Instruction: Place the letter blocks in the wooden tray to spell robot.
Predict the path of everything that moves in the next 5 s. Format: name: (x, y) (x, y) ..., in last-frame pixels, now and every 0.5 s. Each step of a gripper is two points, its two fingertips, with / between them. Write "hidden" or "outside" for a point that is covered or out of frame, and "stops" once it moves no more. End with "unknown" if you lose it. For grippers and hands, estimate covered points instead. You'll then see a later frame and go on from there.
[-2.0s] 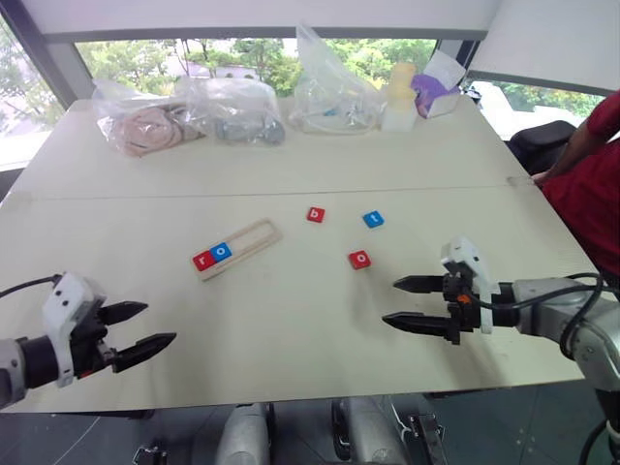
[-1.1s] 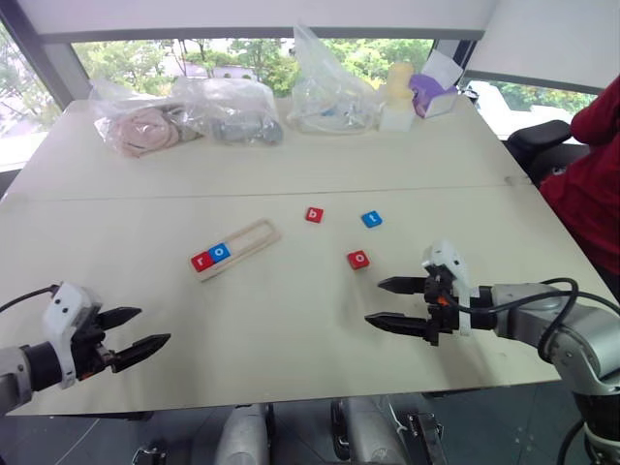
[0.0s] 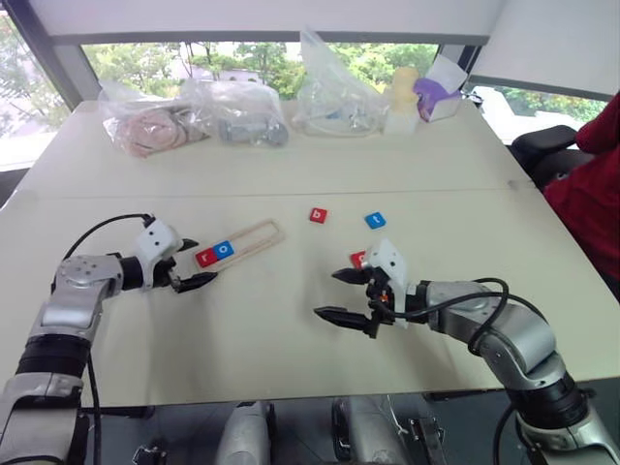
wooden tray: (240, 248) (240, 251) (253, 258) (267, 267) (277, 273) (264, 276) stops
red letter r block: (206, 258) (206, 260) (220, 265) (233, 269) (241, 271) (229, 275) stops
blue letter o block: (223, 250) (224, 253) (238, 259) (252, 266) (261, 270) (248, 273) stops
red letter b block: (318, 215) (318, 218) (317, 218) (317, 217) (317, 217) (303, 217) (307, 216) (303, 216) (321, 223) (401, 264) (399, 282)
red letter o block: (360, 260) (359, 262) (360, 262) (360, 262) (359, 262) (348, 260) (351, 260) hidden hidden (349, 260) (350, 260)
blue letter t block: (375, 221) (374, 223) (374, 223) (374, 222) (373, 222) (360, 219) stops
left gripper: (200, 243)/(219, 274) (203, 249)/(222, 277) (218, 253)/(229, 282) (234, 256)/(239, 287) (244, 255)/(243, 293) (201, 265)/(201, 304) (196, 247)/(214, 284) (199, 246)/(220, 281) (217, 248)/(237, 285) (265, 256)/(280, 299) (270, 268)/(282, 312)
right gripper: (330, 275)/(313, 310) (330, 274)/(313, 308) (345, 272)/(326, 305) (362, 270)/(342, 300) (374, 268)/(352, 296) (342, 222)/(313, 235) (304, 193)/(290, 220) (299, 198)/(290, 219) (317, 210)/(310, 225) (401, 252)/(387, 265) (399, 262)/(374, 280)

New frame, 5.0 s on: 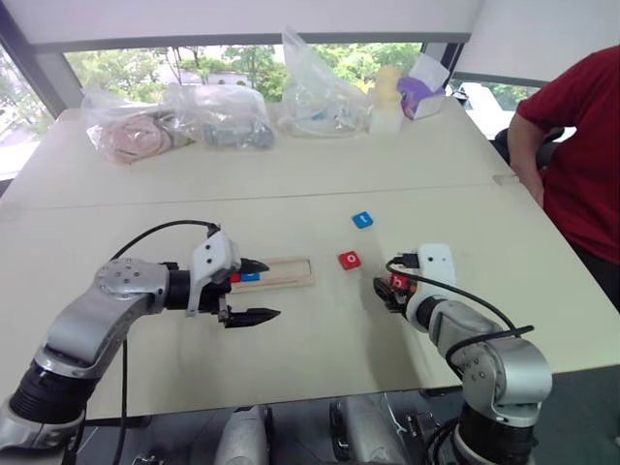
red letter b block: (399, 282) (401, 285) (403, 285) (393, 280) (284, 245) (267, 270) (271, 264) (268, 264) (268, 264) (267, 274) (267, 280)
left gripper: (270, 268)/(282, 312) (249, 267)/(257, 317) (259, 266)/(263, 322) (244, 270)/(249, 322) (185, 265)/(198, 305) (185, 278)/(202, 316) (186, 269)/(206, 306) (190, 267)/(211, 304) (192, 263)/(213, 298) stops
right gripper: (399, 262)/(374, 280) (420, 267)/(394, 298) (405, 272)/(393, 307) (397, 271)/(387, 288) (288, 234)/(279, 255) (269, 258)/(265, 280) (269, 252)/(267, 275) (266, 250)/(263, 284) (267, 252)/(263, 289) (267, 263)/(263, 301) (265, 269)/(263, 309)

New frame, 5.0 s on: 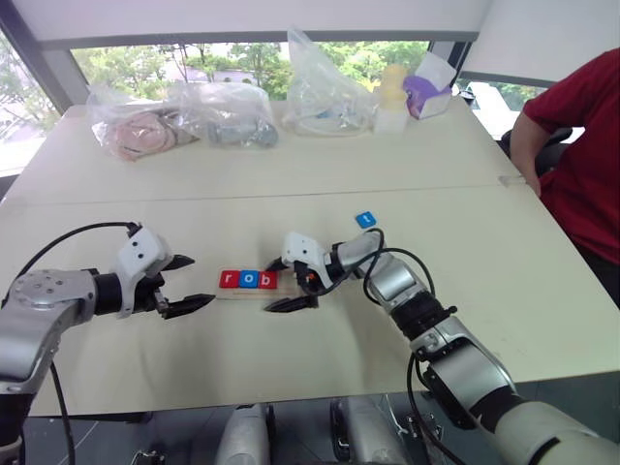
red letter o block: hidden hidden (350, 260) (352, 260) (362, 263) (392, 280) (394, 281) (394, 281) (395, 277) (354, 277) (298, 274)
left gripper: (196, 261)/(216, 295) (220, 254)/(238, 292) (251, 247)/(265, 288) (254, 251)/(270, 290) (253, 256)/(271, 294) (259, 255)/(273, 294) (252, 260)/(264, 300) (245, 269)/(252, 316) (232, 268)/(243, 311) (226, 269)/(239, 311) (223, 271)/(237, 312)
right gripper: (265, 269)/(263, 309) (307, 258)/(296, 288) (360, 245)/(338, 261) (357, 247)/(339, 262) (361, 252)/(352, 265) (391, 266)/(383, 283) (430, 244)/(391, 257) (394, 264)/(391, 303) (392, 266)/(390, 290) (351, 267)/(348, 287) (295, 264)/(292, 284)

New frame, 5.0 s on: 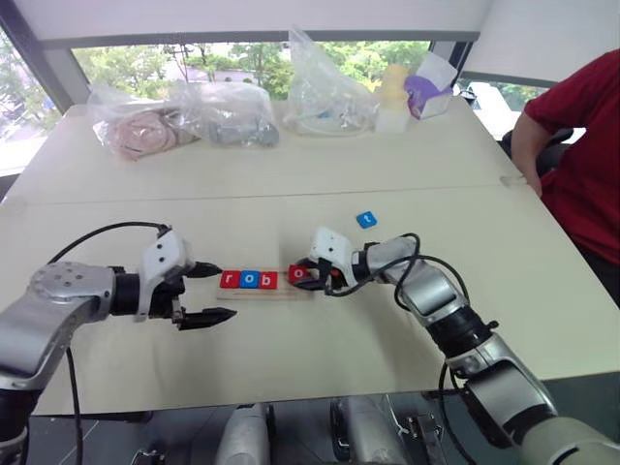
red letter o block: (298, 274) (291, 276) (286, 278) (289, 279) (286, 280) stops
blue letter t block: (366, 220) (367, 220) (366, 220) hidden (366, 220) (365, 220) (369, 229) (375, 265) (377, 266) (371, 264) (349, 256)
left gripper: (223, 271)/(237, 312) (229, 269)/(245, 310) (229, 268)/(245, 308) (229, 266)/(246, 305) (253, 220)/(275, 255) (275, 220)/(296, 255) (276, 229)/(297, 268) (283, 236)/(300, 276) (271, 240)/(287, 280) (237, 257)/(249, 297) (233, 256)/(246, 296)
right gripper: (295, 264)/(292, 284) (289, 266)/(286, 287) (289, 259)/(283, 282) (310, 219)/(295, 250) (372, 211)/(345, 225) (363, 211)/(346, 226) (366, 215)/(359, 230) (378, 242)/(365, 257) (405, 219)/(378, 240) (379, 247)/(376, 282) (355, 243)/(351, 270)

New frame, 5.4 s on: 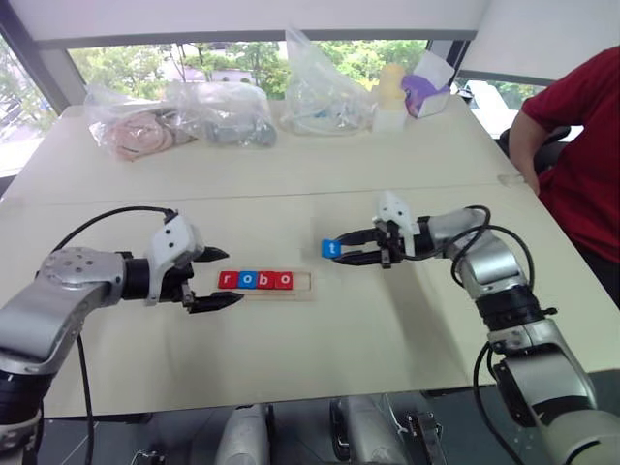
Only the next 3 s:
red letter r block: (228, 280) (226, 280) (225, 280) (224, 280) (223, 291) (228, 299) (227, 301)
blue letter o block: (247, 280) (245, 280) (244, 280) (242, 280) (242, 286) (246, 292) (245, 293)
blue letter t block: (331, 249) (311, 265) (304, 273) (297, 281) (297, 275) (296, 269) (294, 267)
right gripper: (335, 239)/(331, 260) (317, 254)/(311, 276) (310, 262)/(303, 284) (302, 270)/(295, 292) (300, 264)/(290, 298) (313, 248)/(300, 285) (315, 238)/(301, 273)

